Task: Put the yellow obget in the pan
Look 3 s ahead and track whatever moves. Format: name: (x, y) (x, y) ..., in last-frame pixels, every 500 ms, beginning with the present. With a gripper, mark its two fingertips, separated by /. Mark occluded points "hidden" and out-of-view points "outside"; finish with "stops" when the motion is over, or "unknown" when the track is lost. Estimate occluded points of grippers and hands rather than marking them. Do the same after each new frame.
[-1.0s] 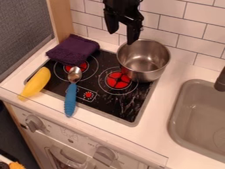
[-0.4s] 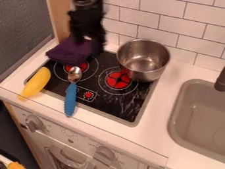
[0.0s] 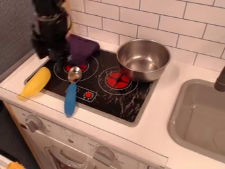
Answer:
yellow toy banana: (36, 83) (35, 83) (36, 77) (53, 59) (120, 36) (142, 48) (136, 59)
black robot gripper: (42, 58)/(60, 71) (21, 73)/(40, 84) (20, 80)/(38, 89) (40, 68)/(54, 74) (108, 47)/(123, 53) (128, 51)/(144, 59) (120, 34)/(141, 47)

